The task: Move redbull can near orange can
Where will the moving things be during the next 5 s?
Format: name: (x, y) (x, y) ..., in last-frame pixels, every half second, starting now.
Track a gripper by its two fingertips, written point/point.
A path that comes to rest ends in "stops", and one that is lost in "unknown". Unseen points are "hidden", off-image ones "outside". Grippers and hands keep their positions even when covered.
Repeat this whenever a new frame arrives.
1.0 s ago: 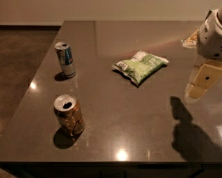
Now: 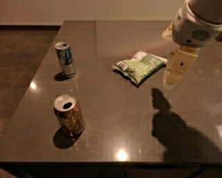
blue and silver Red Bull can: (66, 60) (66, 60) (66, 60) (66, 60) (66, 60) (65, 60) (64, 59) (67, 59) (76, 60) (92, 70) (104, 79)
robot gripper with tan fingers: (168, 86)/(163, 36) (137, 77)/(137, 34) (107, 72)/(113, 36) (86, 68)/(94, 37) (69, 70)/(76, 41) (65, 66)/(69, 42) (60, 61)/(62, 43) (60, 58)/(60, 43) (70, 60)/(70, 43) (86, 70)/(85, 51) (100, 80)/(97, 58)

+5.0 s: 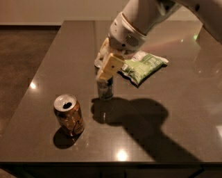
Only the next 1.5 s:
blue and silver Red Bull can: (104, 79) (107, 87) (106, 94) (104, 99)
robot gripper with tan fingers: (100, 80)/(97, 58) (103, 89)/(99, 68) (103, 97)/(97, 76) (101, 103)/(94, 83)

